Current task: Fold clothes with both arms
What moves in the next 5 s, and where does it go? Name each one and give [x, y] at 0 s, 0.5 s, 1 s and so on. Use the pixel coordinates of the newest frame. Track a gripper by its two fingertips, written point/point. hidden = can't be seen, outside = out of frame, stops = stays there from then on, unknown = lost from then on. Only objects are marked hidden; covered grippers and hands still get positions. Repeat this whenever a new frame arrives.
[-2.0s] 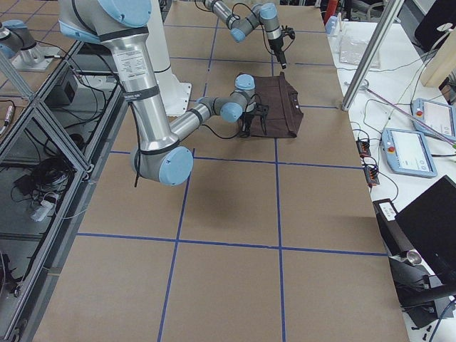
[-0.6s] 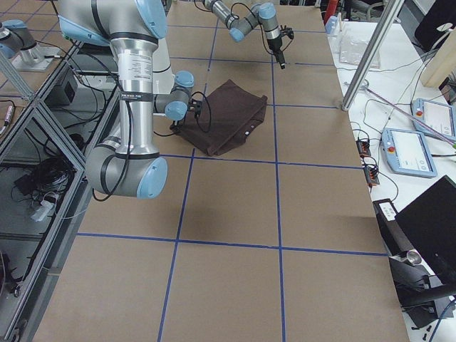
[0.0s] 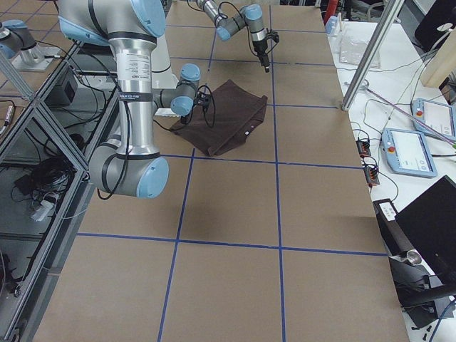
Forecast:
dark brown shirt: [222, 118] [222, 118] [222, 118] [225, 117] [231, 115] [238, 113] [244, 112] [251, 110] [258, 109] stops
robot's left gripper: [264, 66]/[268, 73] [234, 74]/[239, 81] [227, 81]/[233, 87] [230, 84]/[232, 86] [232, 84]/[233, 85] [252, 80]/[252, 80] [280, 80]/[280, 80] [295, 87]/[295, 88] [301, 86]/[303, 87] [295, 71]/[300, 76] [282, 53]/[286, 59]
robot's right gripper: [186, 113]/[183, 123] [212, 100]/[207, 115] [218, 99]/[213, 114] [219, 99]/[214, 114] [219, 99]/[214, 114] [220, 99]/[215, 114] [223, 102]/[218, 117] [224, 104]/[219, 118] [225, 105]/[219, 119] [231, 103]/[226, 116] [227, 105]/[225, 116]

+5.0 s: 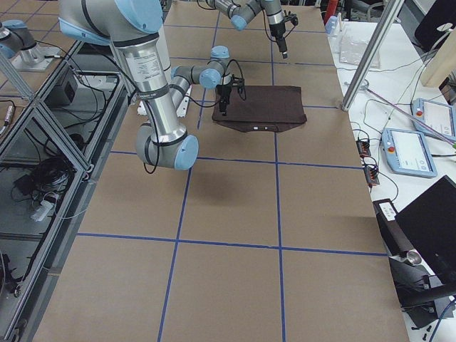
robot's left gripper: [282, 53]/[285, 59] [280, 53]/[283, 59] [279, 54]/[282, 60] [278, 55]/[281, 61] [278, 55]/[281, 61] [277, 56]/[280, 62] [276, 57]/[279, 62] [259, 68]/[264, 73] [231, 77]/[238, 82] [221, 84]/[228, 88] [220, 85]/[226, 89]
robot's right gripper: [227, 105]/[224, 116] [220, 110]/[218, 120] [217, 113]/[216, 122] [218, 116]/[217, 125] [219, 118]/[218, 127] [219, 126]/[218, 135] [223, 124]/[221, 134] [228, 107]/[227, 119] [230, 99]/[228, 113] stops

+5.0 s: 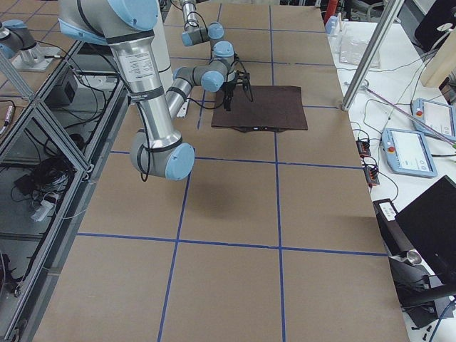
robot's left gripper: [220, 85]/[226, 89] [219, 85]/[226, 89] [218, 87]/[223, 90] [219, 87]/[219, 87] stops
robot's right gripper: [231, 97]/[228, 111] [231, 97]/[228, 110] [231, 97]/[228, 110] [231, 97]/[228, 110] [226, 97]/[220, 110] [222, 106]/[213, 117] [224, 114]/[215, 125] [224, 118]/[215, 128] [223, 118]/[215, 128] [220, 122]/[217, 125] [220, 121]/[219, 122]

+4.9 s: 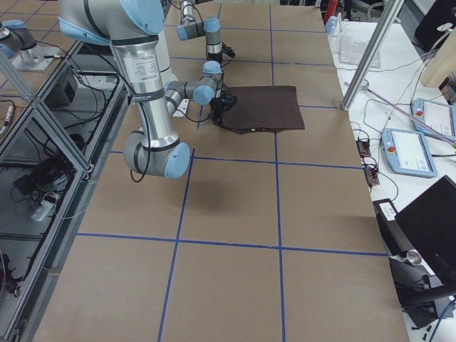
dark brown shirt: [257, 108] [250, 105] [242, 103] [243, 102] [245, 101] [248, 101] [251, 102] [253, 103] stops
robot's left gripper: [218, 85]/[218, 85] [218, 84]/[218, 84] [201, 78]/[201, 78] [193, 71]/[193, 71] [213, 70]/[214, 70] [230, 74]/[230, 74] [244, 74]/[244, 74] [268, 79]/[270, 81] [271, 75]/[276, 82] [273, 61]/[277, 66] [284, 20]/[284, 28]
robot's right gripper: [220, 122]/[219, 123] [220, 117]/[219, 118] [211, 106]/[210, 107] [202, 101]/[202, 102] [222, 98]/[222, 99] [241, 105]/[241, 106] [252, 106]/[251, 107] [266, 114]/[265, 116] [280, 107]/[274, 119] [287, 105]/[281, 118] [296, 125]/[295, 140]

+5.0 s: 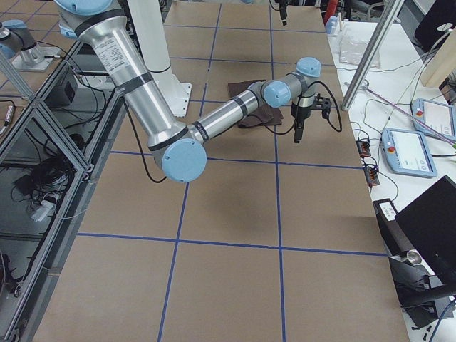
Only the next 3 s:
robot's left gripper: [285, 19]/[284, 26] outside outside outside outside stops
robot's right gripper: [296, 127]/[296, 142] [280, 185]/[284, 207] [256, 214]/[256, 238] [245, 221]/[243, 248] [248, 219]/[245, 246] [252, 210]/[249, 236] [252, 208]/[249, 234]

